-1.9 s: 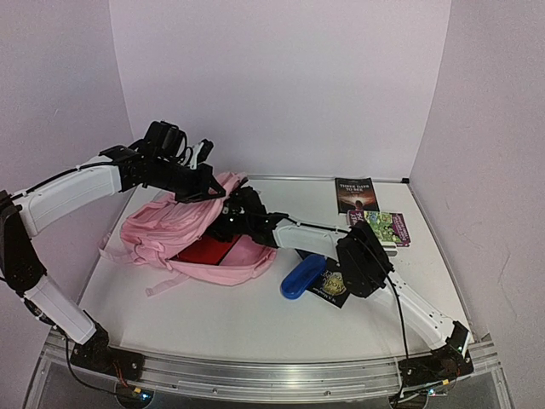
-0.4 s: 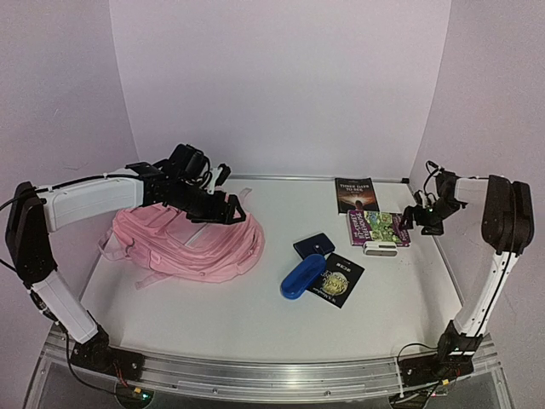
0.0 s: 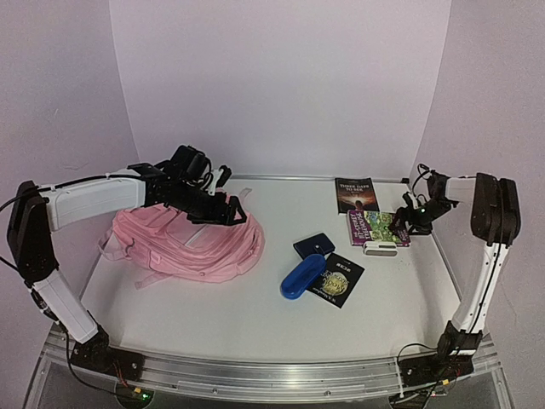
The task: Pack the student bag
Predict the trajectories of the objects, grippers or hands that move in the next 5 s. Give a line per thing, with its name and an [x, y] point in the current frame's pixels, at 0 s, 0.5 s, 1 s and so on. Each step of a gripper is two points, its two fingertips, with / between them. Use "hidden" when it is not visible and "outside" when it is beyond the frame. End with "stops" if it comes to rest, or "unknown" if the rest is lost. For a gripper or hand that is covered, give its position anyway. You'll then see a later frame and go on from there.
purple Treehouse book: [379, 228] [362, 228] [360, 208] [335, 196] [313, 224] [306, 246] [287, 231] [281, 218] [285, 211] [283, 209] [294, 207]
left gripper: [244, 222]/[247, 218] [246, 224]/[250, 220] [248, 219]/[251, 215] [256, 206]/[260, 201] [265, 211]/[269, 206] [280, 244]/[283, 239] [267, 235]/[270, 232] [261, 225]/[264, 221] [265, 218]/[266, 214] [263, 214]/[264, 211] [247, 212]/[249, 208]
right gripper: [390, 230]/[391, 225] [385, 229]/[387, 226] [384, 205]/[385, 202] [364, 186]/[364, 182] [338, 196]/[339, 192] [323, 209]/[323, 205] [329, 196]/[329, 191] [328, 214]/[320, 206] [306, 215]/[303, 209] [296, 210]/[295, 206] [305, 207]/[305, 203]

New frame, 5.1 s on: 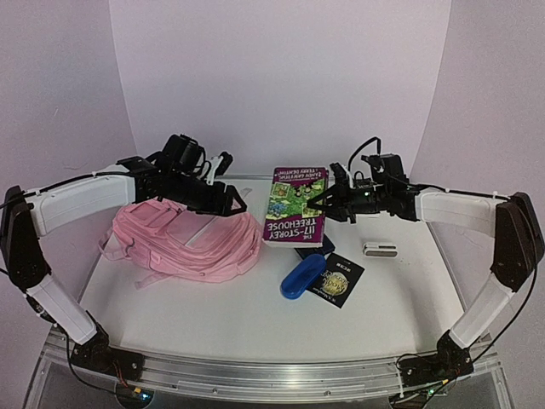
purple Treehouse book: [296, 206] [312, 206] [311, 210] [295, 213] [244, 225] [223, 226] [213, 233] [214, 238] stops
left gripper: [244, 211]/[246, 207] [239, 258]/[243, 255] [235, 250]/[240, 248] [227, 221]/[232, 217] [221, 203]/[225, 200] [221, 202]/[224, 199] [221, 207]/[224, 204] [220, 210]/[223, 207] [219, 216]/[222, 213] [218, 222]/[222, 218] [229, 224]/[232, 220]
right gripper: [307, 206]/[307, 202] [324, 206]/[324, 202] [322, 210]/[322, 206] [306, 213]/[306, 209] [257, 224]/[257, 220] [232, 225]/[232, 222] [224, 233]/[221, 225] [240, 238]/[232, 221] [251, 226]/[247, 219] [258, 235]/[254, 230] [265, 225]/[261, 221]

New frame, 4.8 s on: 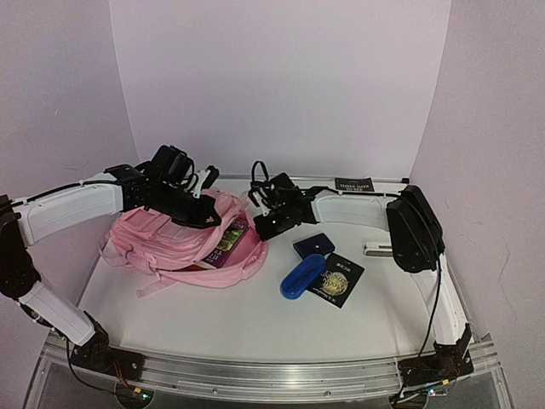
pink backpack: [187, 239] [200, 231] [206, 228] [209, 227] [209, 227] [209, 227] [212, 227] stops
left gripper: [218, 225]/[221, 222] [241, 223]/[245, 219] [231, 225]/[234, 221] [198, 230]/[202, 227] [184, 226]/[189, 222] [181, 223]/[185, 219] [180, 228]/[184, 224] [179, 236]/[183, 233] [179, 250]/[185, 245] [179, 260]/[185, 255] [178, 260]/[184, 256]
right gripper: [261, 240]/[258, 236] [269, 208]/[265, 203] [258, 221]/[254, 216] [235, 264]/[230, 259] [211, 284]/[208, 279] [196, 286]/[195, 283] [203, 282]/[202, 279] [215, 278]/[213, 274] [220, 275]/[218, 271] [223, 273]/[222, 269] [237, 267]/[235, 264]

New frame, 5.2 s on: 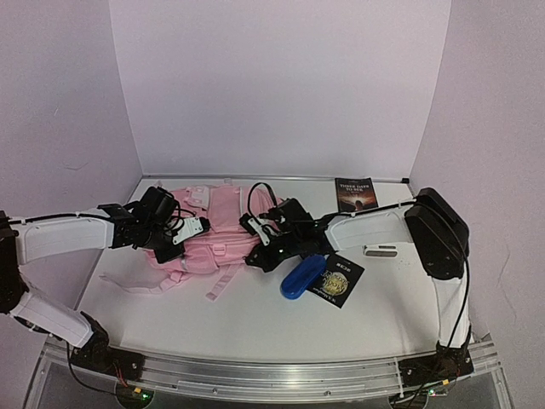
pink backpack: [215, 229] [213, 230] [207, 232] [207, 232] [202, 230] [198, 232] [195, 234] [205, 234] [215, 233] [218, 233] [212, 238]
left gripper: [178, 259]/[184, 255] [195, 272]/[201, 268] [212, 288]/[218, 284] [207, 284]/[213, 279] [186, 278]/[192, 274] [198, 285]/[204, 280] [210, 291]/[215, 286] [210, 290]/[216, 285] [210, 288]/[217, 284] [206, 289]/[213, 284] [206, 285]/[212, 280]
right gripper: [247, 263]/[245, 260] [244, 263]/[242, 260] [241, 264]/[239, 260] [244, 267]/[243, 263] [265, 254]/[264, 251] [265, 255]/[263, 252] [263, 258]/[261, 254] [254, 263]/[253, 259] [246, 268]/[245, 264] stops

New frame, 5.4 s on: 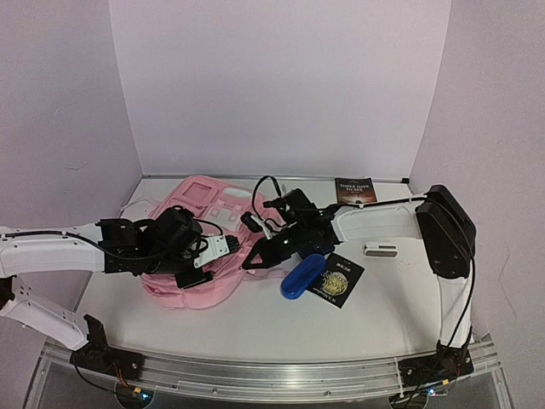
pink backpack: [208, 242] [208, 242] [206, 242] [203, 243] [202, 244] [202, 244] [201, 244] [199, 245] [197, 247] [198, 246] [200, 244]
left gripper: [207, 281]/[213, 276] [208, 291]/[214, 286] [201, 284]/[211, 275] [192, 266]/[208, 250] [192, 256]/[209, 238] [197, 250]/[212, 236] [197, 247]/[211, 234] [191, 249]/[204, 235] [184, 251]/[197, 237] [190, 258]/[200, 249] [196, 266]/[204, 263]
right gripper: [244, 268]/[242, 265] [250, 265]/[249, 262] [266, 250]/[261, 247] [272, 239]/[259, 234] [267, 241]/[253, 236] [254, 253]/[243, 249] [248, 256]/[243, 253] [244, 264]/[241, 261] [239, 273]/[237, 271] [250, 259]/[242, 253] [262, 241]/[248, 233]

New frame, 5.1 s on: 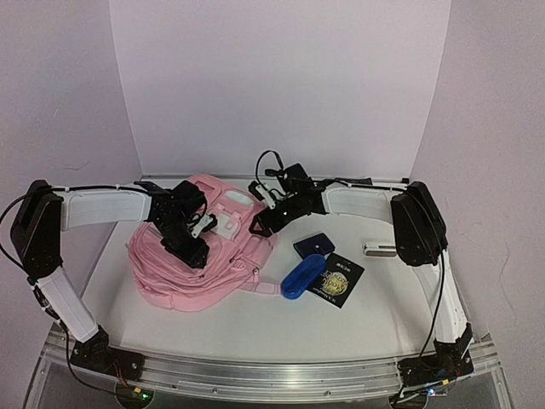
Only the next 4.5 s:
pink backpack: [200, 244] [201, 238] [202, 233] [202, 233] [200, 233] [199, 233] [199, 233] [198, 235] [195, 240] [191, 246]
left gripper: [198, 268]/[204, 266] [214, 261]/[221, 258] [232, 254]/[238, 251] [240, 256]/[247, 252] [238, 261]/[244, 258] [230, 254]/[237, 251] [229, 252]/[236, 249] [226, 251]/[234, 246] [224, 258]/[231, 254] [227, 267]/[233, 263]
right gripper: [265, 237]/[250, 229] [269, 234]/[255, 228] [273, 232]/[260, 228] [273, 231]/[261, 228] [273, 231]/[263, 228] [271, 231]/[264, 228] [269, 230]/[266, 227] [268, 229]/[266, 226] [259, 242]/[256, 239] [260, 245]/[257, 241]

